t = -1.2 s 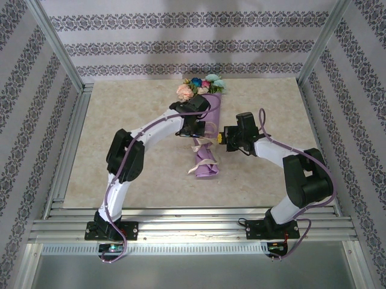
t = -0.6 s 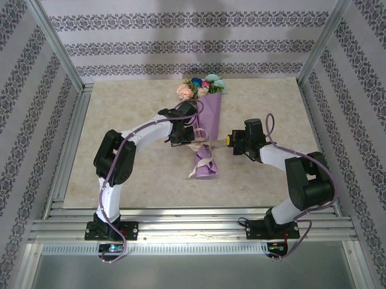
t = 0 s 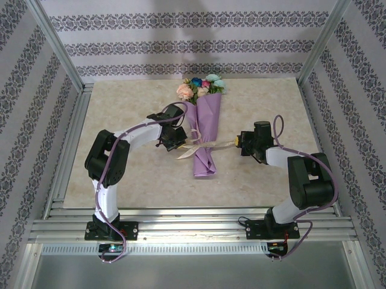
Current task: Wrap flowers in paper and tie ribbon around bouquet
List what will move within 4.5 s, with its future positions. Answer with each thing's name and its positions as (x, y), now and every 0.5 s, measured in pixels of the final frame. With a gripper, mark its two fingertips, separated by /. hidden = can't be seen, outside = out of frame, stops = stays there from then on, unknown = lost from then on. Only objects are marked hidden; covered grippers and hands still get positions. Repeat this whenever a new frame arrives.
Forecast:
robot's left gripper: (182, 145)/(182, 145) (181, 145)/(181, 145) (180, 145)/(180, 145) (179, 145)/(179, 145) (179, 145)/(179, 145) (156, 135)/(165, 126) (123, 135)/(141, 121) (101, 159)/(123, 154) (107, 143)/(127, 140) (110, 133)/(130, 132)
robot's right gripper: (237, 139)/(237, 140) (244, 140)/(243, 140) (247, 143)/(247, 143) (248, 144)/(248, 145) (248, 146)/(248, 146) (262, 116)/(264, 131) (273, 121)/(289, 138) (251, 145)/(272, 147) (253, 140)/(274, 141) (253, 128)/(273, 130)

